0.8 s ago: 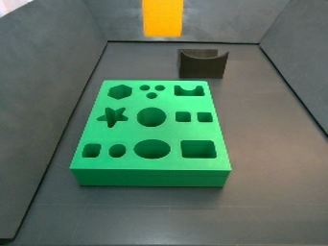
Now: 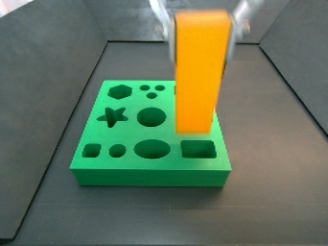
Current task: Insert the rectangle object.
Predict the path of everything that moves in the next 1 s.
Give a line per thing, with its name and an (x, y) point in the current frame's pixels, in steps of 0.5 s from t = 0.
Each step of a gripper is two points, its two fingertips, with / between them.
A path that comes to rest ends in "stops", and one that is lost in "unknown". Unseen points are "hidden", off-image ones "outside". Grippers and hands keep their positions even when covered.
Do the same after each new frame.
orange rectangular block: (198, 74) (207, 100) (202, 116)
robot gripper: (173, 62)/(228, 61) (184, 91)/(236, 90) (179, 110)/(229, 109)

